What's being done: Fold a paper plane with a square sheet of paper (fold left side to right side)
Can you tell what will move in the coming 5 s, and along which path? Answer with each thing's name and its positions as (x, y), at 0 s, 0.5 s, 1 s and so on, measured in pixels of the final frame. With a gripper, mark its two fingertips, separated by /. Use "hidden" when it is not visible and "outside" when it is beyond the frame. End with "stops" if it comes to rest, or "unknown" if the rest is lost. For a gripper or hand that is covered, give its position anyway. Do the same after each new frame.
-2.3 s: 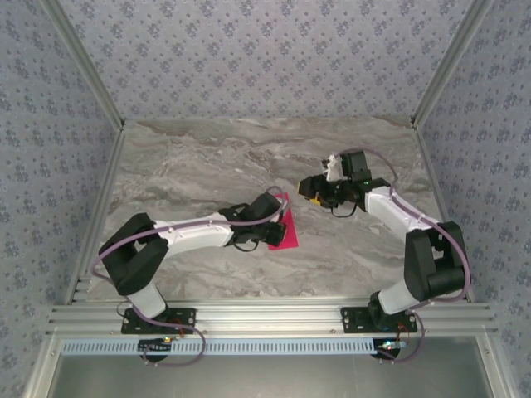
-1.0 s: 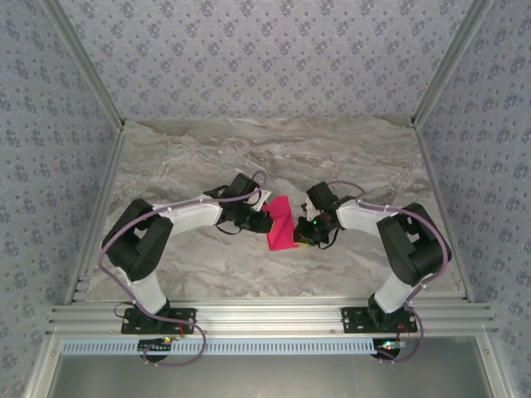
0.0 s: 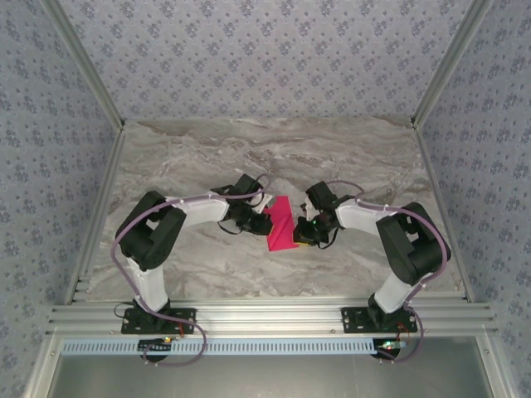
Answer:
robot's left gripper: (269, 232)/(270, 232) (270, 230)/(271, 230) (270, 231)/(271, 231) (270, 231)/(270, 231) (270, 231)/(270, 231) (270, 231)/(270, 231) (270, 231)/(270, 231) (268, 230)/(270, 230) (273, 225)/(276, 226) (278, 241)/(281, 242) (274, 246)/(278, 247)
robot's right gripper: (294, 243)/(297, 243) (294, 243)/(297, 243) (294, 243)/(297, 243) (294, 237)/(296, 237) (281, 223)/(282, 224) (277, 225)/(279, 225) (280, 226)/(281, 227) stops

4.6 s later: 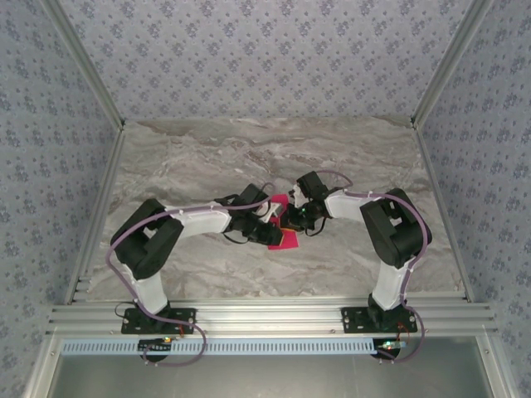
robot's left gripper: (277, 242)/(281, 243) (274, 246)/(278, 247) (272, 248)/(274, 248) (262, 256)/(263, 256) (272, 244)/(274, 245) (269, 246)/(272, 246) (270, 246)/(272, 246) (271, 245)/(273, 245) (272, 244)/(274, 245) (272, 244)/(276, 244) (283, 238)/(287, 239)
robot's right gripper: (281, 228)/(282, 228) (281, 228)/(282, 228) (281, 228)/(283, 228) (281, 228)/(283, 229) (281, 228)/(283, 229) (280, 230)/(281, 230) (275, 236)/(276, 236) (280, 234)/(281, 234) (292, 226)/(293, 226) stops

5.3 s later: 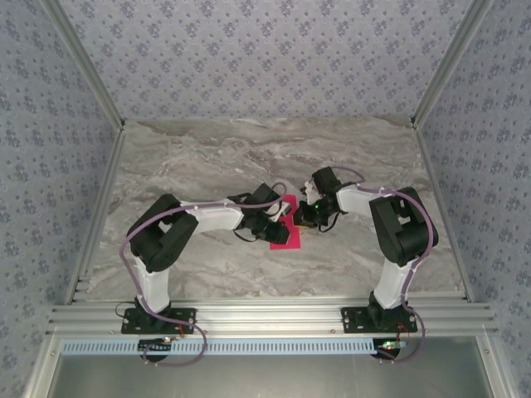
red sheet of paper: (285, 221) (285, 221) (285, 220) (285, 220) (285, 220) (285, 220) (283, 215) (275, 190) (267, 166) (260, 160) (254, 181)
robot's left gripper: (282, 240)/(286, 241) (270, 251)/(274, 252) (259, 235)/(267, 235) (272, 224)/(280, 224) (270, 224)/(280, 224) (272, 225)/(278, 224) (273, 223)/(275, 223) (257, 217)/(269, 215) (251, 181)/(263, 177) (259, 166)/(261, 164) (259, 174)/(259, 174)
robot's right gripper: (294, 224)/(295, 225) (294, 224)/(295, 225) (292, 210)/(304, 213) (299, 217)/(312, 223) (295, 220)/(308, 225) (293, 221)/(305, 226) (283, 220)/(294, 225) (283, 216)/(284, 217) (282, 165)/(283, 165) (267, 160)/(268, 160) (284, 160)/(291, 161)

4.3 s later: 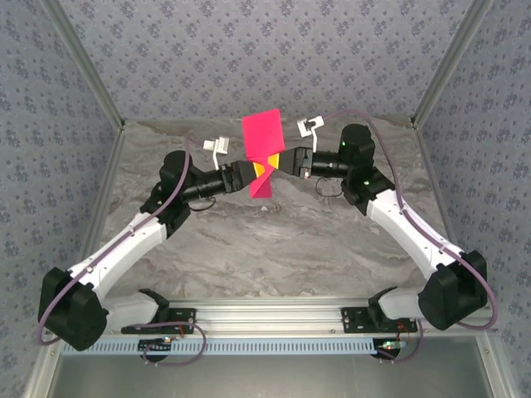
red sheet of paper: (262, 151) (257, 173) (251, 194) (252, 212) (262, 223) (270, 227) (275, 226) stops
robot's left gripper: (257, 173)/(263, 169) (258, 165)/(258, 165) (253, 194)/(253, 194) (249, 220)/(249, 220) (261, 229)/(263, 229) (270, 231)/(282, 234) (266, 218)/(283, 218) (254, 227)/(268, 222) (260, 228)/(272, 223) (266, 226)/(267, 225) (266, 226)/(266, 226)
robot's right gripper: (268, 160)/(269, 160) (268, 159)/(270, 160) (328, 167)/(350, 174) (365, 189)/(392, 204) (365, 196)/(393, 211) (359, 199)/(385, 213) (331, 207)/(353, 218) (299, 212)/(322, 216) (292, 216)/(315, 215) (284, 254)/(303, 234) (274, 261)/(287, 235)

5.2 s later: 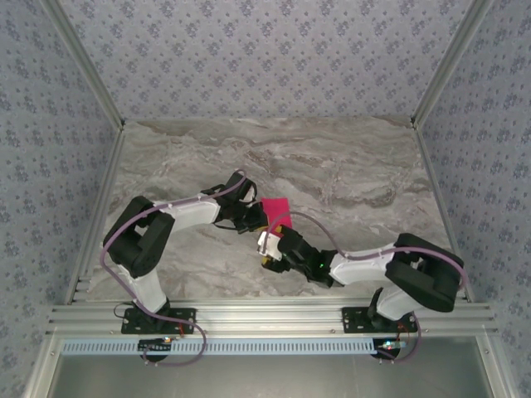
robot's left gripper: (266, 226)/(267, 226) (261, 226)/(264, 225) (248, 215)/(256, 211) (273, 206)/(278, 204) (276, 214)/(279, 213) (276, 214)/(279, 213) (276, 214)/(279, 213) (276, 214)/(279, 213) (276, 215)/(279, 213) (267, 209)/(276, 207) (261, 221)/(265, 220)
robot's right gripper: (265, 255)/(277, 232) (264, 242)/(264, 241) (264, 245)/(264, 245) (266, 243)/(266, 243) (269, 238)/(269, 238) (275, 231)/(276, 231) stops

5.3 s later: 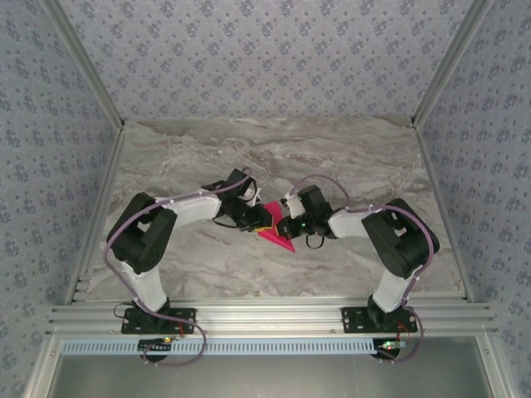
robot's left gripper: (267, 228)/(271, 227) (266, 234)/(270, 233) (265, 236)/(269, 235) (265, 236)/(269, 235) (265, 236)/(268, 235) (265, 236)/(268, 235) (265, 235)/(268, 235) (265, 235)/(268, 234) (265, 235)/(268, 234) (273, 240)/(277, 239) (281, 243)/(284, 243)
robot's right gripper: (276, 230)/(277, 230) (276, 230)/(277, 230) (276, 230)/(276, 230) (283, 214)/(290, 213) (282, 240)/(286, 240) (285, 250)/(289, 250) (287, 250)/(291, 251) (287, 244)/(289, 245) (290, 249)/(291, 249) stops

